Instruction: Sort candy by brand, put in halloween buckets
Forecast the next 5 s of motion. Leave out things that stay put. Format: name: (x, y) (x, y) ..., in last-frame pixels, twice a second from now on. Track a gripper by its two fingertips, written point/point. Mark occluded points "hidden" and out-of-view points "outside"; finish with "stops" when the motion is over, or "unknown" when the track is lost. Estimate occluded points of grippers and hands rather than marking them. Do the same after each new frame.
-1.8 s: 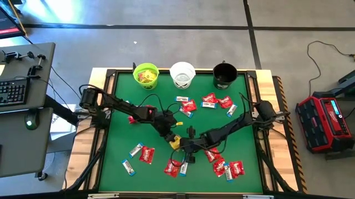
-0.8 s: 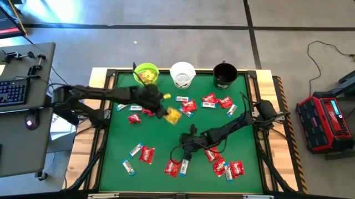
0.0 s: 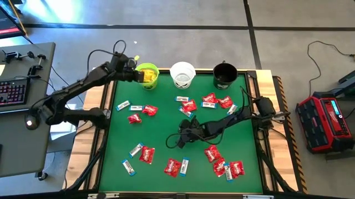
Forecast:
robot's left gripper: (143, 76)/(143, 76) (142, 75)/(142, 75) (141, 70)/(143, 71) (148, 74)/(149, 74) (148, 72)/(148, 72) (148, 68)/(148, 68) (148, 76)/(148, 76) (149, 92)/(149, 92) (146, 103)/(146, 103) (142, 112)/(142, 112) (150, 112)/(150, 116)
robot's right gripper: (178, 132)/(178, 132) (178, 130)/(178, 130) (178, 128)/(178, 128) (178, 127)/(178, 127) (178, 127)/(178, 127) (177, 129)/(177, 129) (173, 128)/(173, 128) (175, 123)/(175, 123) (179, 117)/(179, 117) (179, 114)/(179, 114) (180, 113)/(180, 113)

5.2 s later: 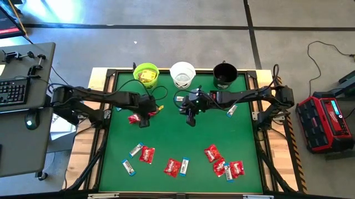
red Skittles packet: (150, 110) (150, 110) hidden hidden hidden hidden (171, 71) (176, 69) hidden hidden (183, 76)
robot's left gripper: (150, 112)/(150, 117) (151, 113)/(151, 118) (151, 113)/(151, 117) (153, 113)/(153, 113) (159, 102)/(159, 102) (163, 79)/(163, 79) (168, 74)/(168, 74) (178, 70)/(178, 70) (182, 72)/(182, 72) (184, 73)/(184, 73) (185, 73)/(185, 73)
robot's right gripper: (180, 114)/(180, 114) (181, 114)/(181, 114) (181, 114)/(181, 114) (181, 114)/(181, 114) (180, 114)/(180, 114) (178, 113)/(178, 113) (183, 115)/(183, 115) (187, 111)/(187, 111) stops

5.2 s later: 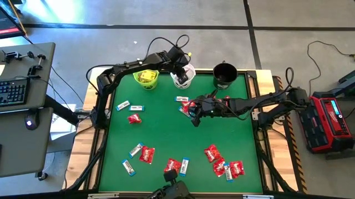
robot's left gripper: (185, 73)/(185, 73) (184, 72)/(185, 74) (187, 66)/(187, 66) (192, 60)/(192, 60) (195, 64)/(195, 64) (188, 69)/(188, 69) (175, 84)/(175, 84) (164, 92)/(164, 92) (157, 91)/(157, 91) stops
robot's right gripper: (188, 109)/(188, 109) (188, 108)/(188, 108) (191, 110)/(191, 110) (192, 110)/(192, 110) (193, 114)/(193, 114) (194, 118)/(194, 118) (193, 116)/(194, 115) (193, 113)/(196, 108) (194, 111)/(195, 104) (193, 110)/(193, 107) (190, 109)/(190, 109)

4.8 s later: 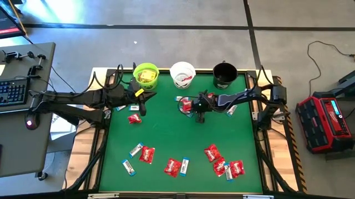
red Skittles packet: (189, 106) (182, 97) (180, 81) (181, 75) hidden (185, 80) stops
robot's left gripper: (157, 93)/(157, 93) (157, 92)/(157, 92) (156, 94)/(156, 94) (156, 93)/(156, 93) (156, 94)/(156, 94) (156, 102)/(156, 102) (154, 109)/(154, 109) stops
robot's right gripper: (193, 109)/(193, 108) (182, 104)/(182, 104) (181, 72)/(181, 72) (184, 73)/(184, 73) (183, 77)/(184, 75) (177, 92)/(179, 88) (188, 137)/(191, 133) (204, 149)/(211, 145) (205, 150)/(213, 146) (205, 152)/(211, 147) (208, 150)/(208, 150)

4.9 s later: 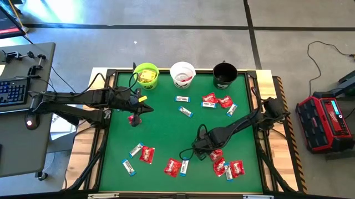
red Skittles packet: (214, 153) (212, 154) (211, 154) (211, 153) (211, 153) (202, 145) (188, 115) (179, 72) (183, 73) stops
robot's right gripper: (208, 150)/(208, 149) (206, 150)/(206, 150) (203, 153)/(204, 145) (205, 154)/(204, 147) (208, 153)/(207, 150) (202, 148)/(202, 148) (183, 115)/(183, 115) (182, 67)/(182, 67) (183, 69)/(184, 69) (179, 74)/(182, 72) (176, 99)/(176, 99)

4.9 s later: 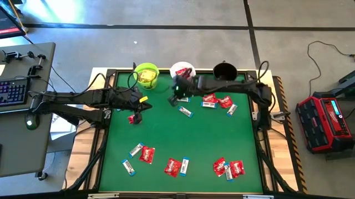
red Skittles packet: (225, 102) (225, 102) hidden hidden hidden hidden (203, 92) (187, 78) (182, 73) stops
robot's right gripper: (175, 93)/(175, 93) (190, 111)/(190, 111) (217, 109)/(217, 109) (220, 105)/(226, 104) (221, 107)/(223, 106) (219, 107)/(219, 107) (200, 92)/(200, 92) (185, 76)/(185, 76) (183, 78)/(183, 78) (180, 79)/(184, 76) (181, 85)/(181, 85)

